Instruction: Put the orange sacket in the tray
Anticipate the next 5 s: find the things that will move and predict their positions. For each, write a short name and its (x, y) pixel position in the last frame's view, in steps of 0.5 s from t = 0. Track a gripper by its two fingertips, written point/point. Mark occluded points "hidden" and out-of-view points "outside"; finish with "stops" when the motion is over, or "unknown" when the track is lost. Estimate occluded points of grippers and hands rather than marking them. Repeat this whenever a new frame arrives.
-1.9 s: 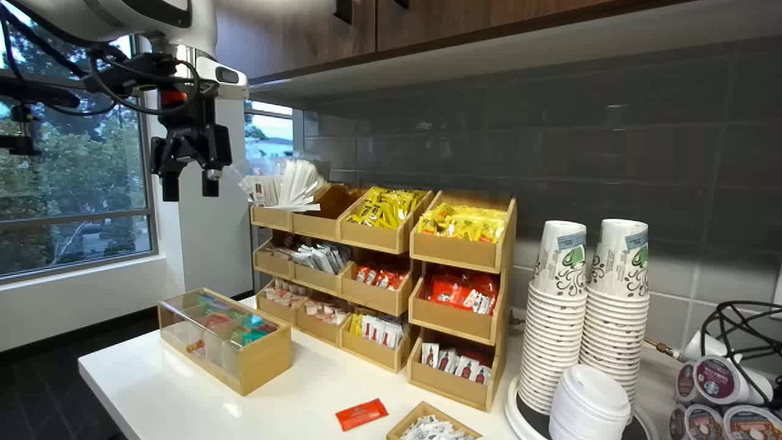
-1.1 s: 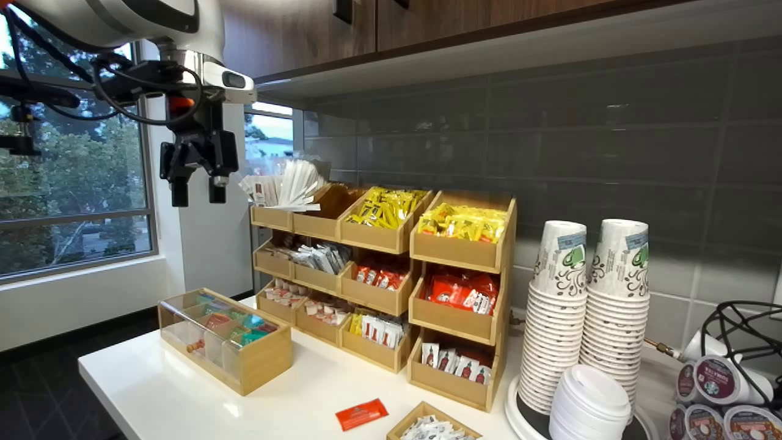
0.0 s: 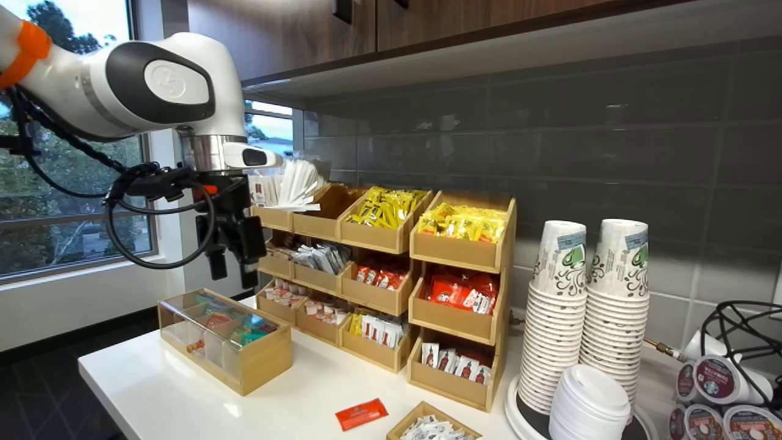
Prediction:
gripper: (252, 287)/(223, 279) (265, 331)/(238, 320) (310, 384)/(278, 373) (315, 391)/(284, 379) (315, 390)/(284, 379) (340, 380)/(313, 363) (374, 379)/(345, 358) (376, 380)/(346, 357) (377, 379)/(347, 355) (378, 390)/(348, 366) (378, 404)/(348, 379)

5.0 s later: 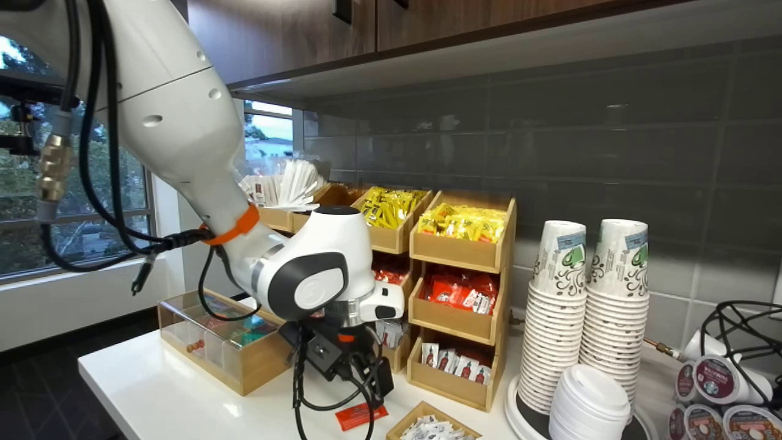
gripper: (378, 404)/(348, 379) (383, 410)/(353, 385) (379, 411)/(360, 396) (370, 404)/(370, 403) (373, 401)/(372, 400) (377, 392)/(371, 388) (377, 400)/(352, 385) (371, 408)/(354, 397) (364, 406)/(363, 406) (373, 409)/(360, 400) (379, 412)/(349, 394)

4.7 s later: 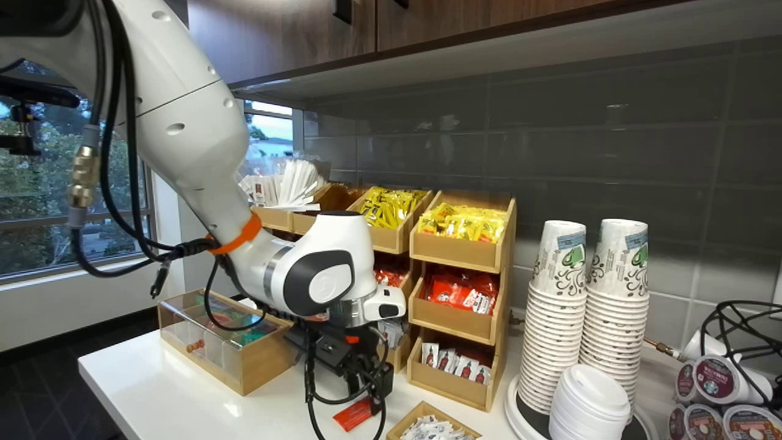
orange sachet: (358, 413) (357, 413) (356, 412) (360, 407) (383, 383) (405, 359) (424, 338) (432, 328) (438, 318) (440, 309) (442, 299)
gripper: (376, 410)/(357, 398) (376, 415)/(348, 398) (362, 405)/(354, 400) (365, 405)/(365, 405) (394, 382)/(393, 382) (424, 343)/(424, 343) (421, 325)/(421, 325) (430, 316)/(429, 316) (442, 298)/(442, 298) (444, 287)/(444, 287) (441, 287)/(441, 287)

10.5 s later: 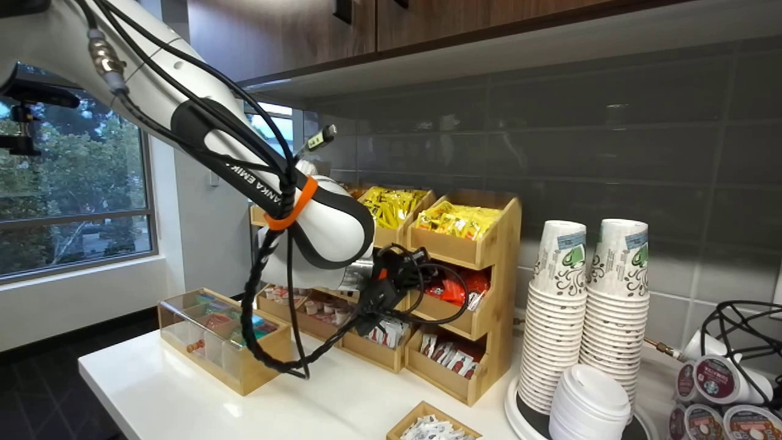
gripper: (442, 276)/(442, 276) (445, 276)/(445, 277) (450, 277)/(450, 277) (456, 277)/(452, 279) (466, 272)/(449, 281) (469, 277)/(452, 283) (468, 282)/(463, 283) (473, 276)/(457, 279) (469, 282)/(450, 282) (465, 286)/(448, 284) (456, 282)/(441, 280)

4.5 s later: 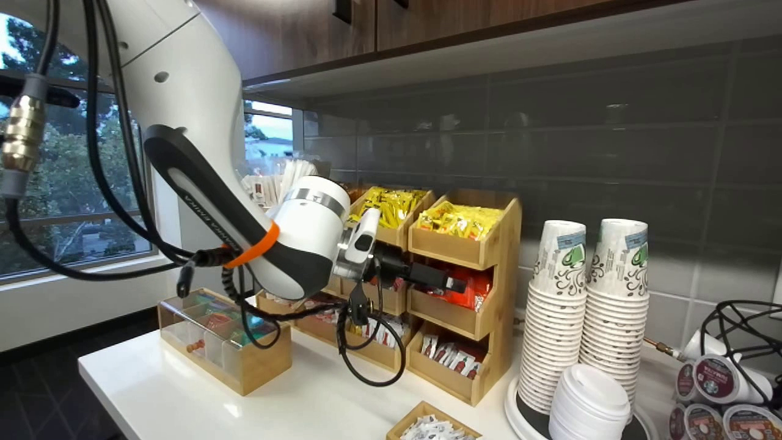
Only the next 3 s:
gripper: (465, 286)/(448, 284) (456, 282)/(440, 279) (436, 285)/(420, 276) (423, 294)/(407, 282) (412, 295)/(397, 283) (409, 291)/(392, 282) (403, 289)/(383, 280)

